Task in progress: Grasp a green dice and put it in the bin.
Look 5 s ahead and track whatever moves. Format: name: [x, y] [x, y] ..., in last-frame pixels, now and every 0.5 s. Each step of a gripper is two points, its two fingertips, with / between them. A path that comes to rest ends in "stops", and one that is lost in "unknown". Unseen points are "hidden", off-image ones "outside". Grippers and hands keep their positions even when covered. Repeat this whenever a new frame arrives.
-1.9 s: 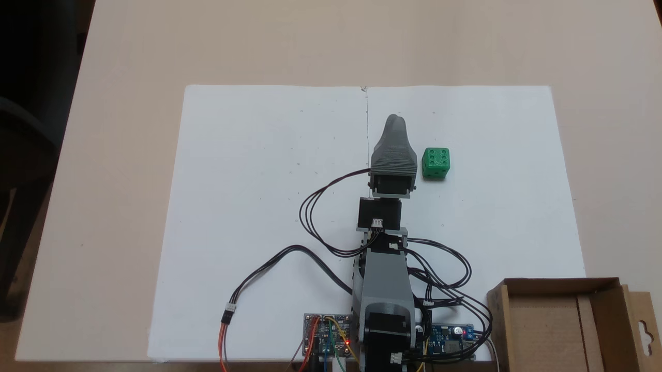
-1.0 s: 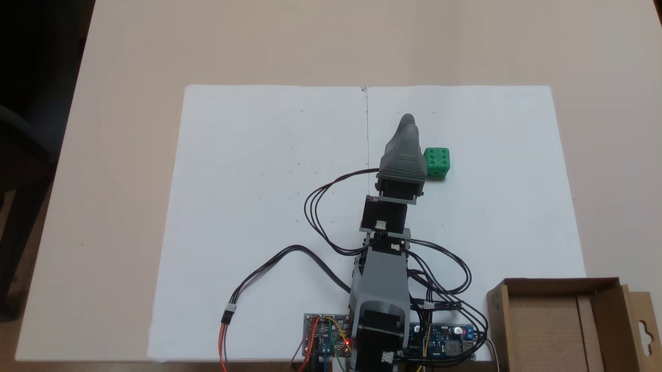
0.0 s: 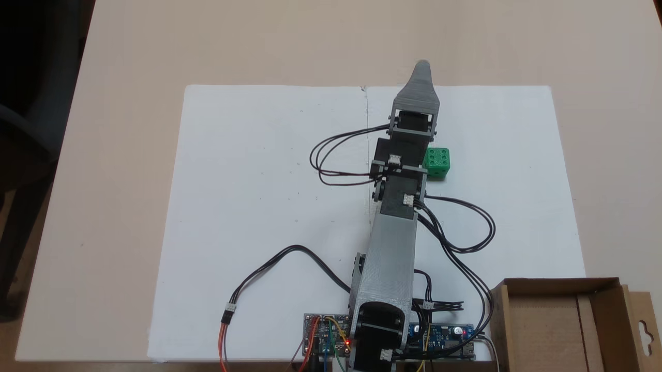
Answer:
gripper: [427, 33]/[418, 56] [420, 3]/[411, 42] [458, 96]/[434, 129] [479, 113]/[445, 137] [474, 105]/[444, 127] [480, 105]/[450, 126] [480, 106]/[450, 127] [477, 110]/[449, 130] [478, 115]/[449, 135] stops

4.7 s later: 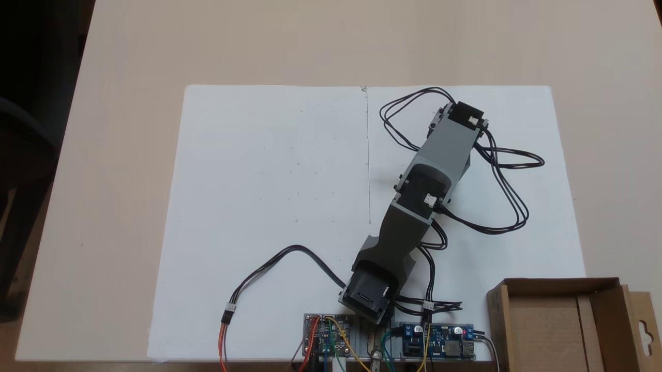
gripper: [478, 118]/[450, 137] [472, 121]/[449, 137] [467, 127]/[446, 141] [473, 112]/[460, 123] [531, 82]/[513, 95] [645, 194]/[618, 197] outside/[648, 307] outside/[619, 314] outside [544, 5]/[515, 45] outside/[383, 9]

